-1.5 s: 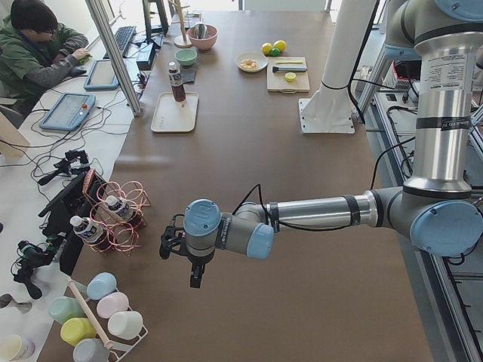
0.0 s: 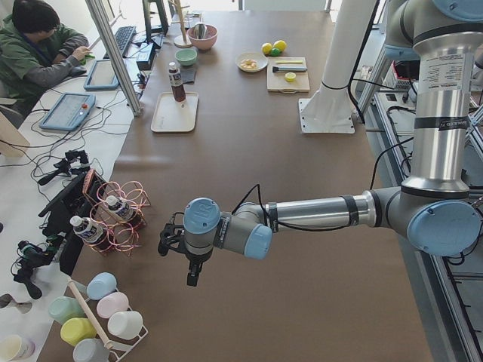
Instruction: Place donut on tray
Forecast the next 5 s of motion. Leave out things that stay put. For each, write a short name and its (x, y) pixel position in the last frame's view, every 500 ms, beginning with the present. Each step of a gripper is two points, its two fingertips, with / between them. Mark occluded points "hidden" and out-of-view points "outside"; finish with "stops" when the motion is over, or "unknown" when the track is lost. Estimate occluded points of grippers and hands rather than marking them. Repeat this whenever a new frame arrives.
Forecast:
cream round plate: (251, 62) (251, 62) (251, 62) (251, 62) (251, 62) (251, 62) (251, 62) (250, 62) (240, 68) (227, 74) (218, 88)
golden twisted donut: (248, 64) (248, 64) (248, 64) (248, 64) (248, 64) (248, 64) (248, 64) (246, 65) (236, 70) (223, 77) (214, 88)
robot's left gripper: (194, 280)/(200, 253) (191, 261)/(199, 235) (182, 246)/(195, 222) (183, 245)/(196, 221) (183, 243)/(195, 219) (182, 241)/(194, 217) (183, 240)/(194, 216) (183, 239)/(195, 215) (183, 236)/(195, 213) (178, 215)/(188, 191) (178, 188)/(185, 165)
robot's right gripper: (233, 4)/outside (231, 10)/(229, 3) (227, 15)/(225, 9) (230, 31)/(230, 24) (242, 46)/(242, 40) (248, 55)/(248, 49) (249, 57)/(249, 53) (249, 56)/(249, 56) (245, 59)/(245, 59) (231, 67)/(231, 67) (224, 81)/(224, 81)

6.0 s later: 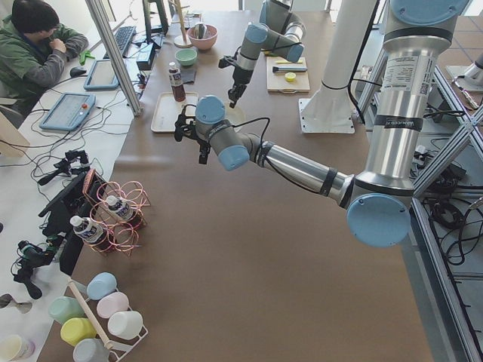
cream round plate: (224, 117) (222, 123) (220, 127) (219, 127) (219, 127) (217, 128) (208, 130) (192, 123) (181, 118) (170, 113) (165, 110)
golden twisted donut: hidden hidden hidden hidden hidden hidden hidden (187, 129) (177, 123) (168, 117) (164, 114)
robot's left gripper: (202, 160)/(206, 139) (212, 154)/(215, 136) (214, 151)/(216, 139) (215, 149)/(217, 140) (216, 145)/(216, 144) (215, 146)/(216, 145) (210, 148)/(210, 148) (197, 136)/(197, 136) (189, 124)/(188, 124) (178, 119)/(178, 119) (180, 121)/(180, 120)
robot's right gripper: (231, 109)/(231, 109) (233, 115)/(233, 114) (233, 115)/(233, 115) (232, 115)/(233, 114) (231, 113)/(231, 113) (226, 112)/(229, 109) (217, 102)/(227, 96) (208, 82)/(215, 75) (205, 61)/(208, 53) (212, 40)/(213, 33) (219, 29)/(218, 22)

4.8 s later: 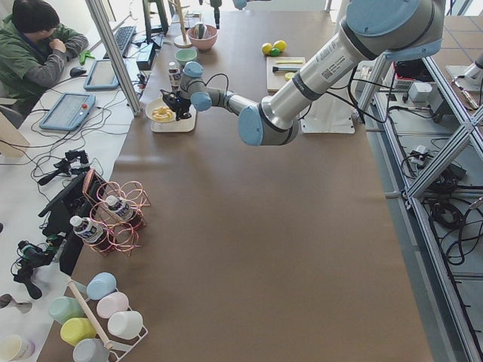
cream round plate: (164, 110) (167, 111) (171, 111) stops
golden twisted donut: (162, 114) (166, 114) (169, 115) stops
robot's left gripper: (177, 121)/(177, 121) (187, 123)/(185, 117) (198, 142)/(193, 126) (198, 184)/(198, 165) (194, 242)/(201, 219) (205, 285)/(214, 257) (211, 291)/(219, 263) (205, 285)/(212, 256) (207, 280)/(213, 253) stops
robot's right gripper: (217, 32)/(217, 25) (220, 28)/(219, 21) (222, 28)/(222, 21) (226, 22)/(225, 15) (233, 9)/(232, 2) (240, 6)/outside stops

